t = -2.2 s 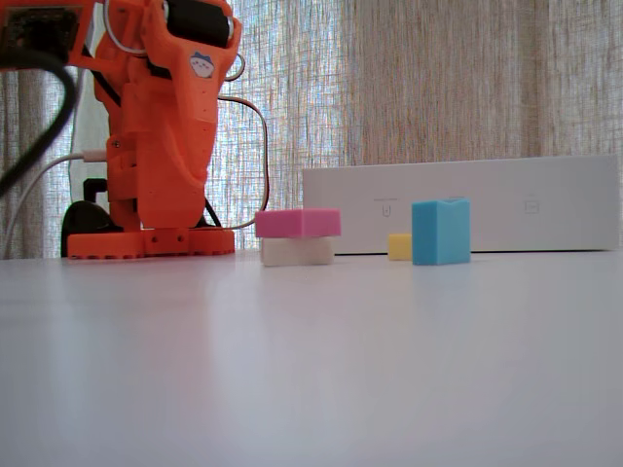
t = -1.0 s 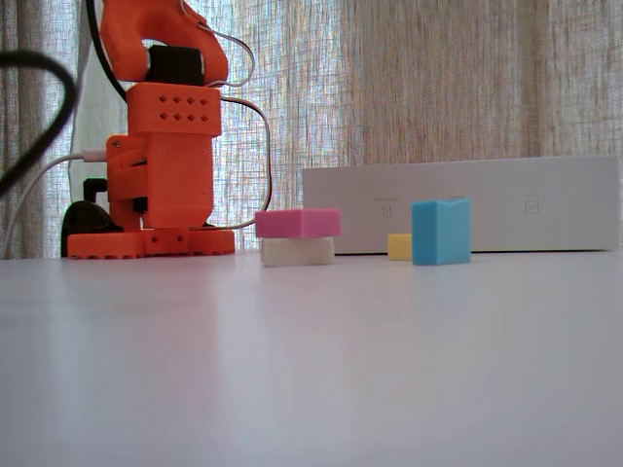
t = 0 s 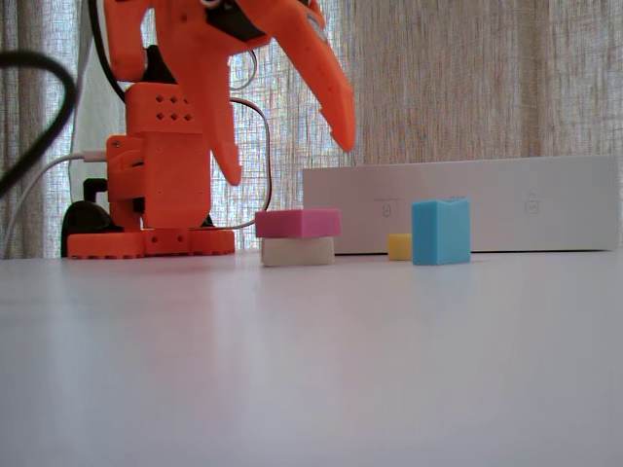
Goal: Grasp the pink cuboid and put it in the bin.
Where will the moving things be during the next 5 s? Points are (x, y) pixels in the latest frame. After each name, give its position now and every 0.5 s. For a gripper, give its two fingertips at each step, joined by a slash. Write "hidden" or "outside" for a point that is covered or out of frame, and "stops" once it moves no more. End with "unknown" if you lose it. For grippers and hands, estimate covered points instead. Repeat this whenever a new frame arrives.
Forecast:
pink cuboid: (298, 223) (298, 223) (298, 223) (298, 223) (298, 223) (298, 222) (314, 171) hidden hidden hidden hidden
orange gripper: (236, 185)/(349, 152) (256, 215)/(357, 194) (270, 221)/(356, 211) (269, 222)/(345, 220) (275, 221)/(339, 220) (278, 220)/(336, 218) (290, 167)/(355, 164) outside outside (393, 165)/(468, 139) outside

